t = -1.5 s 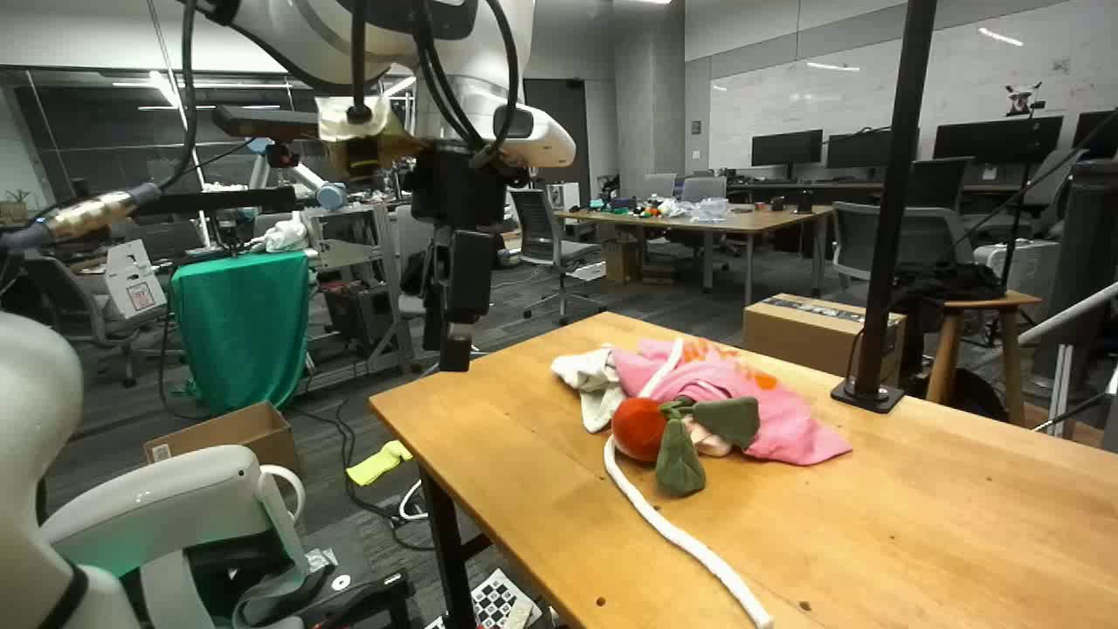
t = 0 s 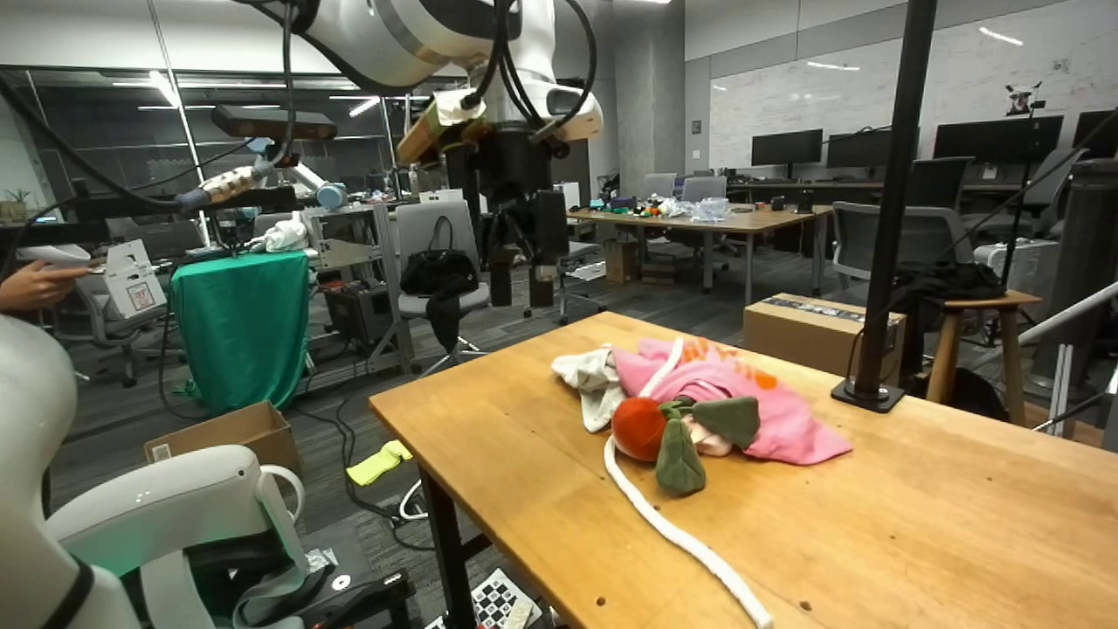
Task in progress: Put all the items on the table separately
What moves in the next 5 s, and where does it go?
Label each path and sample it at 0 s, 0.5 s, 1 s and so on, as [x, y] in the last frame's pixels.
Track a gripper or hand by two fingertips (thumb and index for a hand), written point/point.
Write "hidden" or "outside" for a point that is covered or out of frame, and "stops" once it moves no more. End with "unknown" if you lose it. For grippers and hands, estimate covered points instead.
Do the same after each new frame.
red radish plush toy: [674, 437] [674, 437] [674, 437] [674, 437] [674, 437] [682, 440] [691, 443] [727, 453] [767, 464] [833, 448] [850, 402]
human hand: [45, 260]/[91, 269] [48, 291]/[95, 299] [50, 323]/[99, 330] [63, 349]/[101, 355] [71, 370]/[109, 373] [73, 385]/[104, 385] [70, 386]/[88, 391] outside outside outside outside
gripper: [545, 306]/[506, 307] [589, 309]/[548, 307] [620, 347]/[579, 339] [642, 385]/[601, 370] [655, 416]/[613, 396] [670, 441]/[628, 417] [676, 453]/[644, 433] [679, 456]/[668, 449] [743, 467]/[732, 462] [815, 448]/[803, 443] [830, 400]/[819, 397]

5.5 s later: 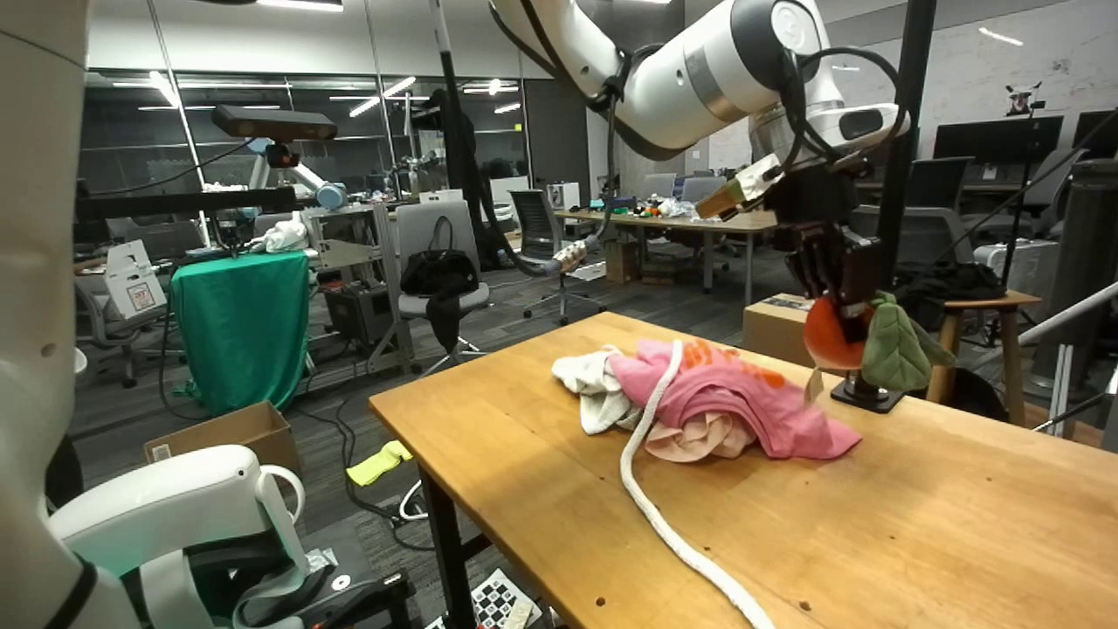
red radish plush toy: [868, 341] [926, 318] [1009, 335] [1058, 374] [1036, 454] [1024, 496] stops
human hand: outside outside outside outside outside outside outside outside [63, 335]/[105, 339] [86, 326]/[134, 328] [113, 317]/[158, 319]
gripper: [858, 340]/[847, 338] [912, 318]/[899, 317] [1015, 341]/[1000, 338] [1088, 351]/[1067, 345] [1106, 331]/[1046, 323] [1044, 309]/[978, 311] [858, 307]/[808, 313] [722, 334]/[679, 336] [690, 350]/[643, 343] [662, 373]/[614, 360] [644, 361]/[597, 351]

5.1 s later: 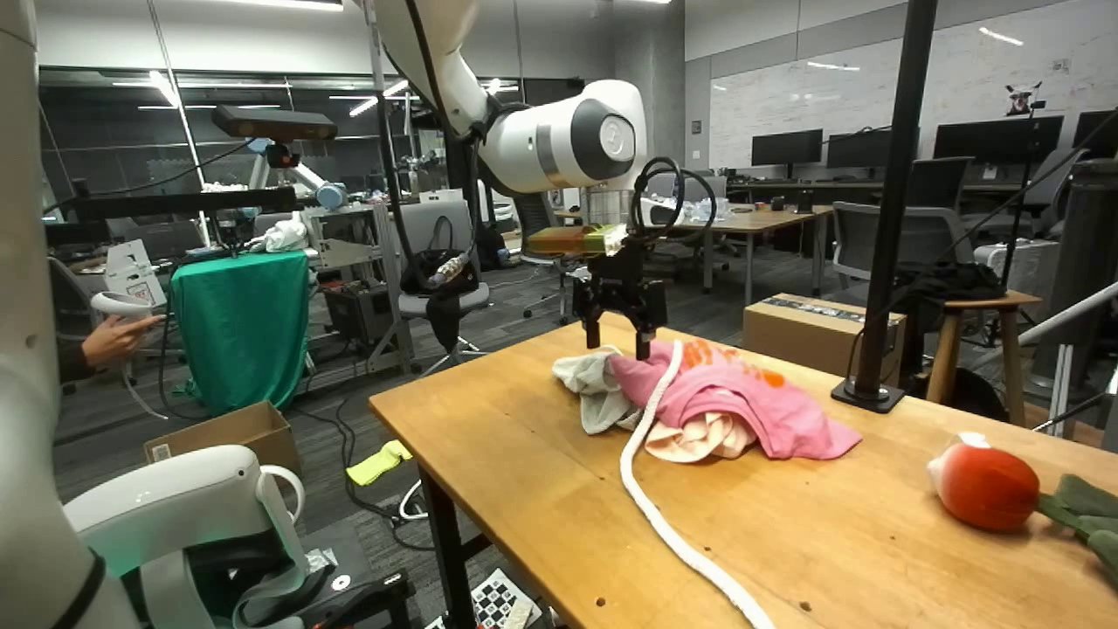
white rope: [650, 503] [650, 503] [650, 503] [650, 503] [650, 503] [650, 503] [650, 503] [652, 503] [660, 500] [666, 496] [671, 494]
pink shirt with orange print: [737, 398] [737, 398] [737, 398] [737, 398] [737, 398] [737, 398] [738, 399] [747, 402] [761, 402] stops
peach cloth: [701, 435] [701, 435] [701, 435] [701, 435] [701, 435] [701, 435] [701, 435] [707, 437] [727, 440] [736, 440] [739, 441]
human hand: [117, 316]/[161, 318] [136, 317]/[178, 317] [148, 321]/[189, 320] [148, 336]/[187, 337] [138, 345]/[179, 346] [133, 355]/[175, 357] [132, 363]/[174, 363] [125, 368]/[165, 368] [109, 360]/[153, 359] [98, 355]/[144, 353] [90, 357]/[134, 357]
gripper: [643, 358]/[597, 349] [655, 344]/[607, 338] [660, 335]/[613, 331] [676, 342]/[627, 341] [705, 350]/[653, 352] [718, 358]/[664, 362] [724, 370]/[670, 374] [745, 376]/[689, 386] [771, 370]/[716, 385] [786, 353]/[731, 373] [795, 340]/[741, 365]

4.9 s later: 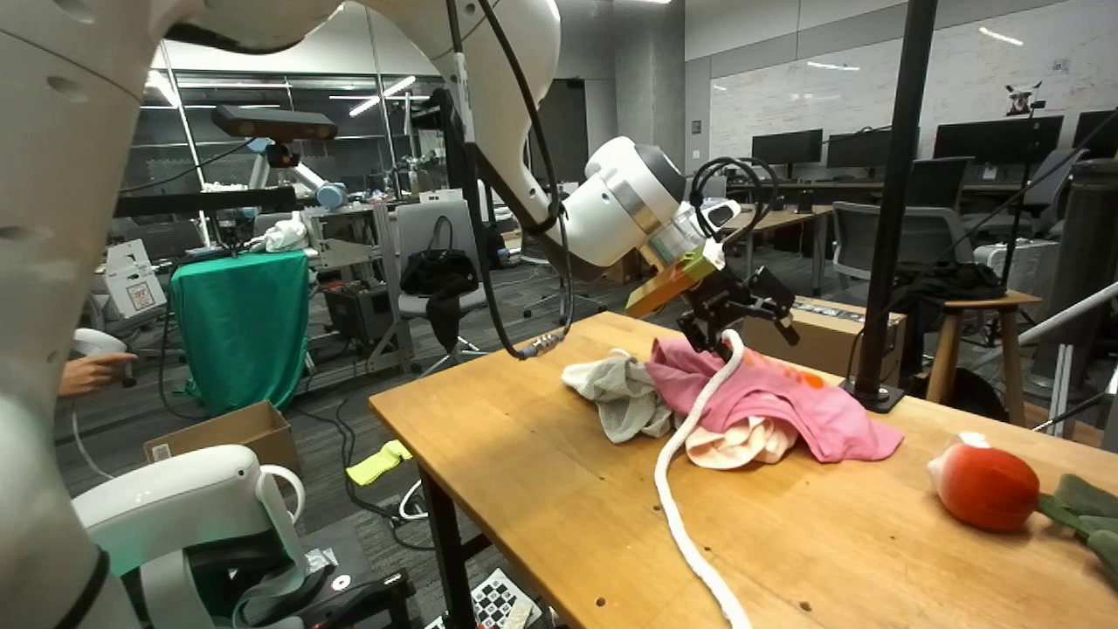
human hand: [91, 356]/[136, 356] [83, 359]/[118, 364] [77, 367]/[107, 374] [76, 383]/[110, 388] [89, 386]/[129, 391] [92, 373]/[132, 378] [94, 360]/[134, 365] [94, 364]/[135, 370] [94, 372]/[136, 377] [92, 385]/[134, 391] [83, 402]/[126, 407]
gripper: [794, 341]/[739, 366] [805, 344]/[755, 368] [806, 364]/[786, 374] [827, 387]/[822, 389] [839, 394]/[795, 408] [829, 384]/[767, 400] [823, 383]/[762, 396] [811, 363]/[753, 377] [801, 356]/[744, 371] [807, 372]/[749, 385] [820, 399]/[759, 408]

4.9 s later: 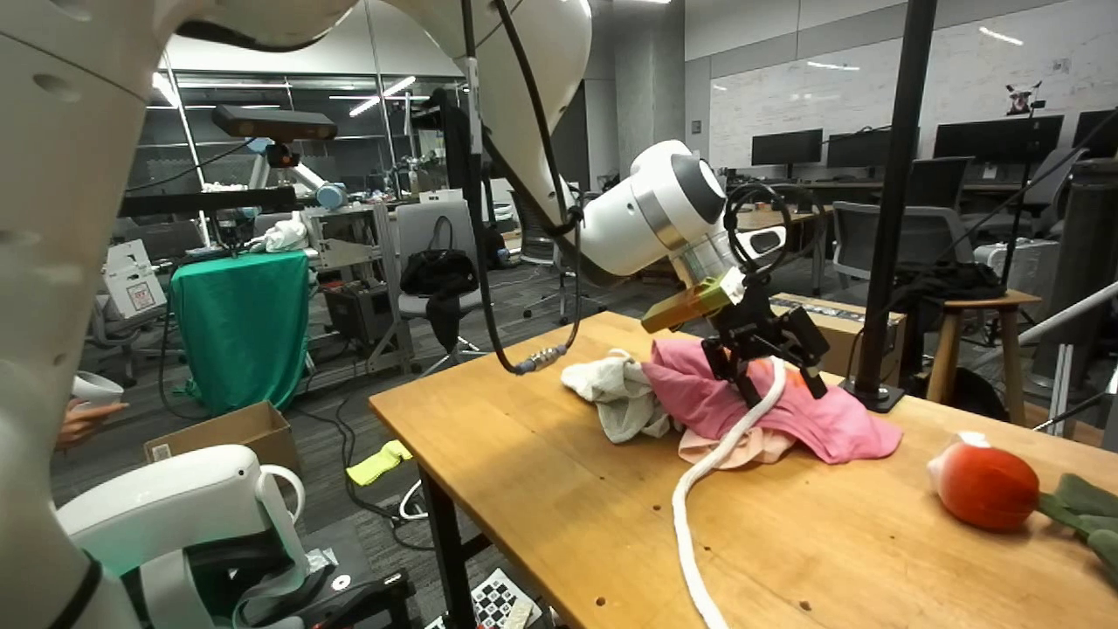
white rope: [685, 493] [685, 498] [699, 504] [728, 517] [769, 535] [832, 547] [890, 534] [959, 497] [1031, 542] hidden hidden
human hand: [84, 400]/[128, 405] [74, 418]/[116, 422] [65, 434]/[99, 436] [57, 447]/[84, 450] outside outside outside outside outside outside outside
gripper: [820, 395]/[758, 405] [818, 425]/[756, 427] [837, 445]/[771, 444] [851, 475]/[804, 473] [856, 495]/[847, 494] [935, 501]/[925, 500] [1009, 479]/[997, 478] [1116, 407]/[1103, 406] outside outside outside

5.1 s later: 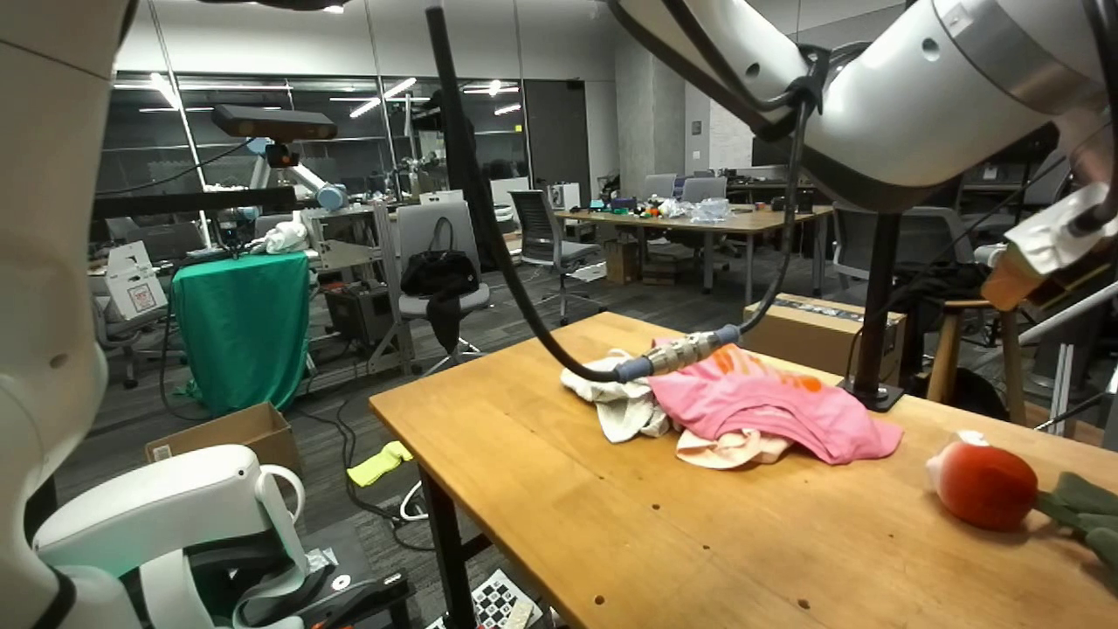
human hand: outside outside outside outside outside outside [49, 313]/[84, 314] [73, 315]/[115, 318] [92, 318]/[139, 320] [111, 313]/[155, 315] [145, 307]/[192, 305]
gripper: outside outside outside outside outside [944, 347]/[890, 355] [805, 325]/[761, 334] [737, 318]/[692, 319] [665, 342]/[625, 337] [615, 363]/[579, 351] [587, 360]/[552, 348]

